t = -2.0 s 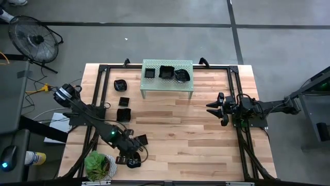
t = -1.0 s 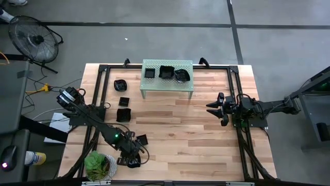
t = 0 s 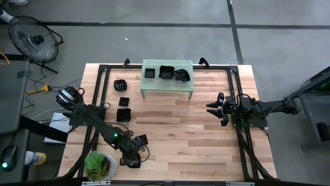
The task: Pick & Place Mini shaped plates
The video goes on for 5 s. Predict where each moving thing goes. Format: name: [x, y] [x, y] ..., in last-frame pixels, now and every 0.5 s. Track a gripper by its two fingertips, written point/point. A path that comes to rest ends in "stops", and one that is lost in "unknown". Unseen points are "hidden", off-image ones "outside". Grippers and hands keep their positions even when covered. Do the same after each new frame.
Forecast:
black rounded mini bowl: [134, 161] [144, 158] [161, 142] [164, 120] [169, 102] [167, 97] stops
robot's left gripper: [132, 152]/[132, 152] [139, 150]/[139, 150] [154, 139]/[154, 139] [157, 119]/[157, 119] [161, 103]/[161, 103] [159, 97]/[159, 97] stops
robot's right gripper: [206, 110]/[206, 106] [206, 110]/[206, 106] [206, 110]/[206, 106] [207, 109]/[206, 107] [206, 101]/[206, 98] [190, 103]/[193, 99] [178, 103]/[181, 100] [170, 98]/[173, 94] [171, 96]/[174, 94] [172, 95]/[173, 95] [172, 96]/[172, 96]

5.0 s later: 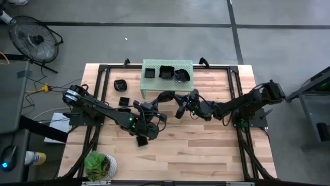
black rounded mini bowl: [166, 97] [172, 91] [177, 86] [183, 80] [190, 70] [187, 69] [184, 65] [184, 67] [183, 70] [183, 72] [183, 75]
robot's left gripper: [159, 98]/[159, 98] [157, 96]/[160, 98] [153, 96]/[158, 99] [145, 92]/[150, 95] [139, 90]/[144, 93] [134, 88]/[139, 91] [131, 92]/[135, 95] [131, 97]/[136, 100] stops
robot's right gripper: [172, 96]/[172, 96] [171, 97]/[171, 97] [175, 92]/[175, 92] [189, 79]/[189, 79] [195, 73]/[195, 73] [192, 69]/[192, 69] [190, 61]/[190, 61] [186, 61]/[186, 61] [181, 63]/[181, 63] [182, 66]/[182, 66] [183, 68]/[183, 68]

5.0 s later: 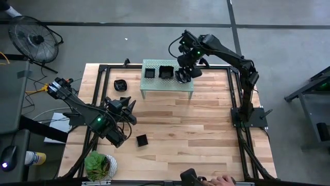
robot's left gripper: [131, 97]/[136, 100] [131, 97]/[136, 100] [131, 97]/[136, 100] [131, 97]/[136, 100] [131, 107]/[136, 110] [136, 118]/[140, 120] [138, 127]/[141, 130] [139, 131]/[141, 135] [138, 133]/[140, 138] stops
robot's right gripper: [183, 68]/[183, 68] [184, 69]/[184, 69] [185, 68]/[185, 68] [185, 69]/[184, 67] [193, 64]/[194, 61] [204, 62]/[206, 59] [217, 74]/[217, 70] [221, 91]/[221, 88] [226, 99]/[225, 96] [227, 101]/[227, 98] [229, 106]/[229, 103]

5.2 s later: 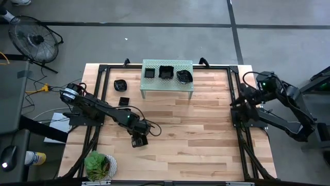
black square mini plate: [142, 141] [142, 141] [142, 141] [142, 142] [142, 142] [148, 144] [153, 134] [155, 113] [152, 86] [150, 70] [149, 69]
robot's left gripper: [138, 134]/[139, 138] [140, 134]/[140, 139] [140, 134]/[141, 138] [140, 136]/[140, 138] [140, 139]/[140, 139] [142, 141]/[142, 141] [151, 134]/[151, 134] [152, 109]/[152, 109] [149, 84]/[149, 84] [143, 68]/[143, 68] [144, 69]/[144, 69]

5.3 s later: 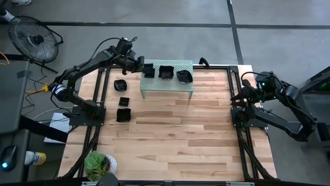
robot's left gripper: [145, 71]/[145, 71] [146, 71]/[146, 71] [146, 72]/[146, 72] [146, 73]/[146, 73] [145, 73]/[146, 73] [145, 73]/[147, 73] [143, 73]/[145, 72] [138, 71]/[141, 70] [137, 73]/[139, 72] [141, 75]/[143, 75] [139, 75]/[141, 74]

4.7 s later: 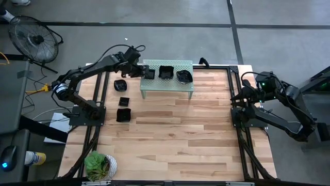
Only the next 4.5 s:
robot's left gripper: [142, 75]/[144, 75] [135, 74]/[137, 73] [120, 93]/[122, 93] [125, 109]/[127, 109] [120, 117]/[126, 117] [115, 118]/[121, 118] stops

